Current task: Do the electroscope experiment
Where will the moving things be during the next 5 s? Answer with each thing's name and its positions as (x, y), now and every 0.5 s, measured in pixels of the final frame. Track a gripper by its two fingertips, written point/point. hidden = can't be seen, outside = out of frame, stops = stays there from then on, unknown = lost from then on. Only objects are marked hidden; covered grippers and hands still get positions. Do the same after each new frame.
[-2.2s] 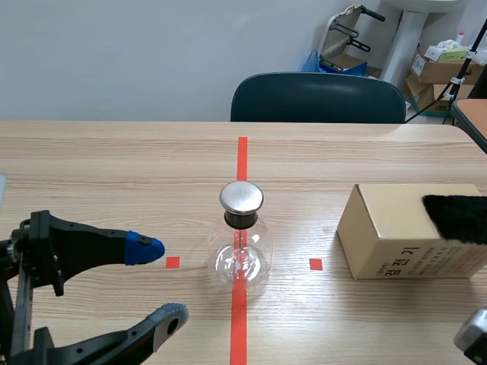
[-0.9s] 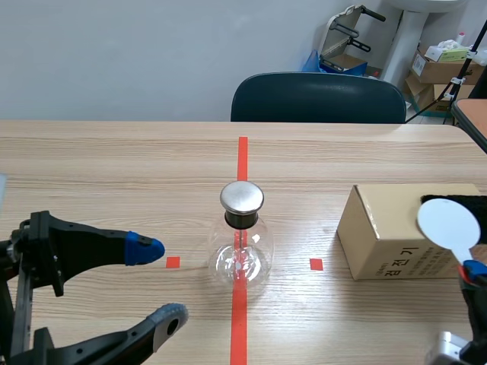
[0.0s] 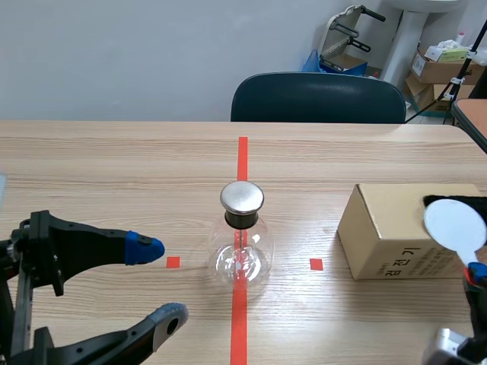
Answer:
white round plastic paddle: (456, 229) (480, 227) (482, 224) (463, 227) (467, 227) (477, 226) (481, 222) (480, 218) (478, 144) (435, 124) (397, 141)
robot's left gripper: (164, 256)/(183, 306) (164, 256)/(183, 306) (164, 256)/(183, 306) (164, 256)/(183, 306) (164, 256)/(183, 306) (164, 256)/(183, 305) (164, 256)/(183, 305) (162, 253)/(181, 301) (173, 264)/(173, 264) (172, 269)/(172, 269) (182, 283)/(182, 283)
robot's right gripper: (472, 276)/(473, 275) outside outside outside (479, 277)/(480, 276) (481, 274)/(482, 273) outside outside outside (434, 164)/(435, 163) (385, 175)/(386, 174)

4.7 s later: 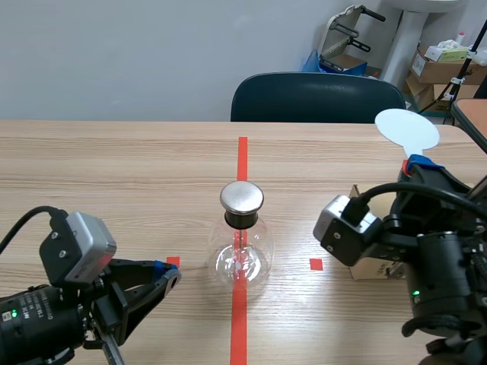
white round plastic paddle: (408, 132) (389, 147) (370, 162) (352, 177) (340, 172) stops
robot's left gripper: (178, 274)/(178, 274) (183, 276)/(183, 276) (188, 268)/(188, 268) stops
robot's right gripper: (411, 169)/(412, 168) (376, 182)/(376, 181) (368, 212)/(368, 211) (354, 216)/(354, 215) (344, 208)/(344, 207) stops

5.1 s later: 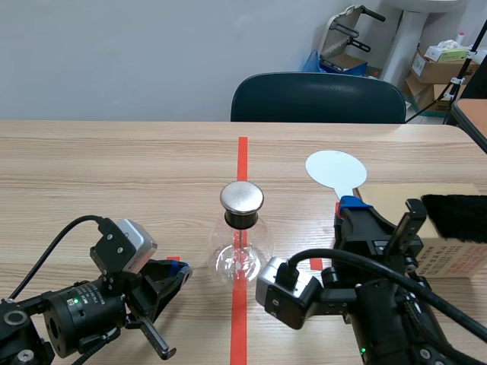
white round plastic paddle: (337, 173) (338, 173) (336, 173) (313, 175) (265, 182) (245, 188) (241, 189) (290, 179) (372, 174) (377, 177) (314, 179)
robot's right gripper: (344, 210)/(344, 209) (346, 210)/(346, 209) (346, 210)/(346, 209) (321, 212)/(321, 211) (277, 223)/(277, 222) (262, 229)/(262, 228) (261, 229)/(261, 228) (309, 214)/(309, 213) (380, 212)/(381, 211) (390, 211)/(390, 210) (326, 211)/(327, 210)

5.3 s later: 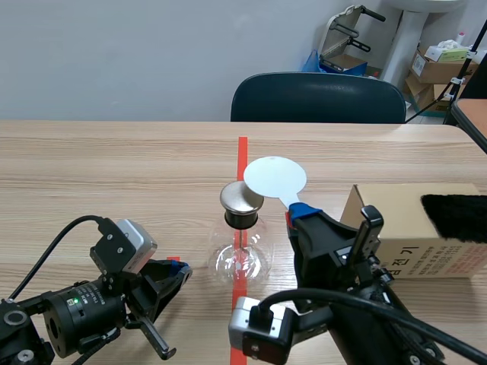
white round plastic paddle: (276, 180) (264, 184) (257, 186) (335, 167) (368, 163) (351, 171) (288, 184) (248, 193) (255, 189) (295, 178) (357, 164)
robot's right gripper: (292, 220)/(292, 219) (276, 225)/(277, 224) (277, 225)/(277, 224) (342, 206)/(343, 205) (377, 201)/(377, 200) (363, 208)/(363, 207) (299, 220)/(299, 219) (277, 232)/(277, 231) (277, 232)/(277, 230) (309, 216)/(309, 215) (376, 202)/(377, 201)

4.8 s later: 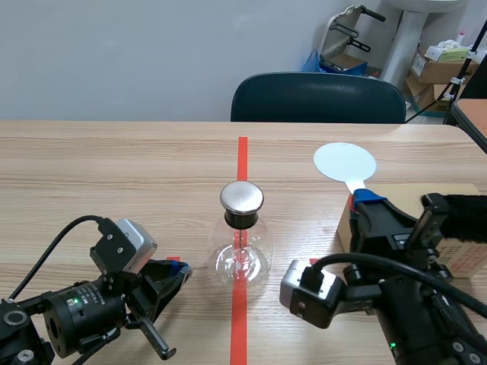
white round plastic paddle: (345, 165) (374, 163) (374, 163) (374, 163) (374, 163) (373, 163) (292, 176) (241, 196) stops
robot's left gripper: (190, 271)/(190, 271) (190, 271)/(190, 271) (190, 271)/(190, 271) (190, 271)/(190, 271) (190, 271)/(190, 271) (190, 271)/(190, 271) (190, 278)/(190, 278) (190, 279)/(190, 279) stops
robot's right gripper: (356, 204)/(357, 203) (383, 202)/(383, 201) (383, 202)/(383, 201) (383, 202)/(383, 201) (383, 202)/(383, 201) (380, 202)/(381, 201) (313, 214)/(313, 213) (272, 235)/(272, 234) stops

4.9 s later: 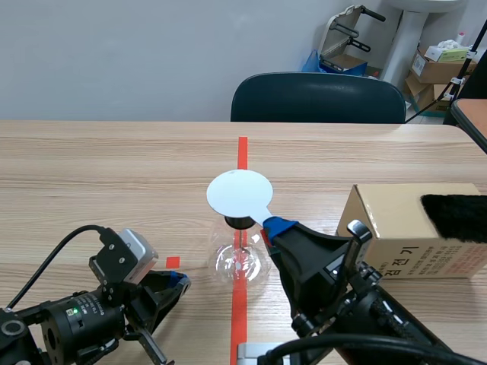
white round plastic paddle: (241, 196) (241, 196) (242, 196) (242, 195) (242, 195) (256, 189) (353, 164) (378, 164) (332, 167) (263, 187) (253, 190)
robot's right gripper: (272, 235)/(272, 234) (272, 235)/(272, 234) (272, 235)/(272, 234) (272, 234)/(272, 233) (272, 234)/(272, 233) (284, 227)/(284, 226) (364, 203)/(364, 202) (393, 202)/(394, 201) (346, 206)/(346, 205) (288, 226)/(288, 225) (281, 229)/(281, 228)

